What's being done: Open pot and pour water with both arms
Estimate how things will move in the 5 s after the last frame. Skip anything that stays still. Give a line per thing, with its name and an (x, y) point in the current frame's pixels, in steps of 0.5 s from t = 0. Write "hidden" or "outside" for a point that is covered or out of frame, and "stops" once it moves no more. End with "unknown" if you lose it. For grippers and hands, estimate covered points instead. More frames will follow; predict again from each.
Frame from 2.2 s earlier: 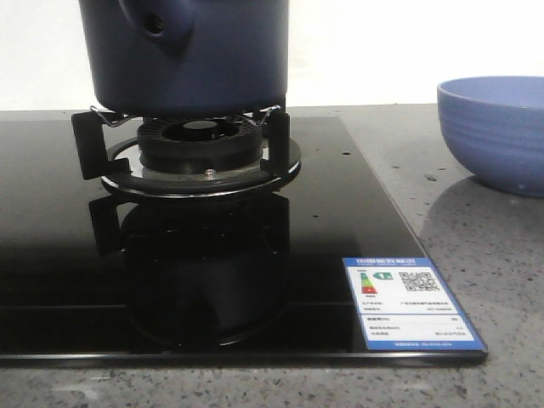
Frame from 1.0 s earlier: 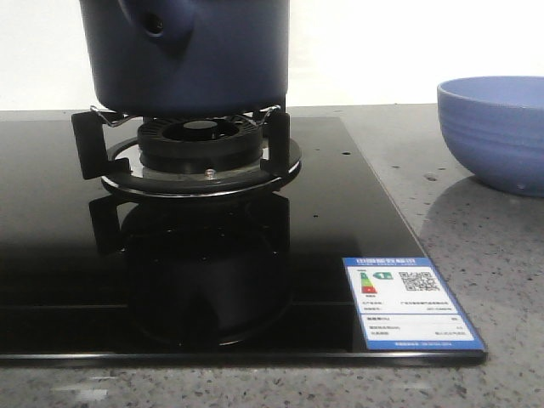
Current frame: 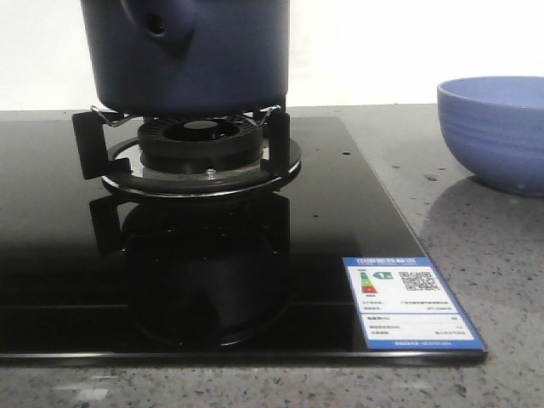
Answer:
light blue ribbed bowl: (507, 134) (507, 134) (507, 134) (507, 134) (507, 134) (508, 110) (455, 3) hidden hidden hidden hidden

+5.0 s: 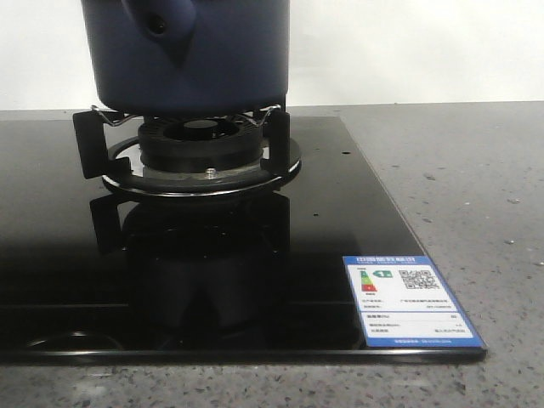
light blue ribbed bowl: hidden hidden hidden hidden hidden hidden hidden (515, 97) (513, 117) (513, 126) (513, 126)

